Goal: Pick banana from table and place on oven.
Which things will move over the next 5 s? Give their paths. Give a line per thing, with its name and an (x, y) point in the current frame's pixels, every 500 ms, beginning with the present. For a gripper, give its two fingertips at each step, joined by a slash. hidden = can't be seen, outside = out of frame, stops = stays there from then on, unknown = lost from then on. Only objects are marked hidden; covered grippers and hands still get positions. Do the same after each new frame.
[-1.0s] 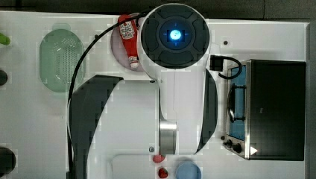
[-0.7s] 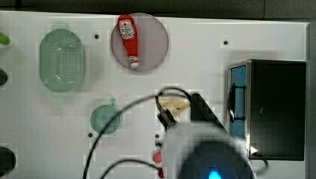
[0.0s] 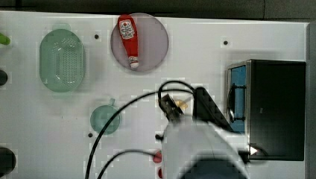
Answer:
yellow peeled banana: (175, 106) hidden hidden (175, 106) (176, 105) (183, 96) (191, 88) (197, 80) hidden hidden hidden
gripper: (190, 135)/(170, 105) (176, 121)/(162, 100) (176, 114)/(163, 95) (178, 118)/(167, 102) (174, 108)/(169, 100) (173, 105)/(169, 98) (178, 105)/(171, 94) (202, 91)/(194, 78) (269, 106)/(261, 96) (298, 124)/(291, 114) (287, 116)/(276, 101)

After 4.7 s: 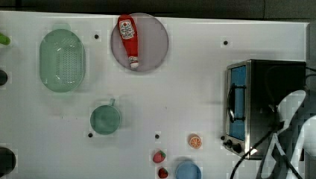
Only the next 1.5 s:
gripper: (295, 119)/(288, 109) (288, 118)/(272, 99) (296, 121)/(275, 99) (247, 110)/(223, 83)

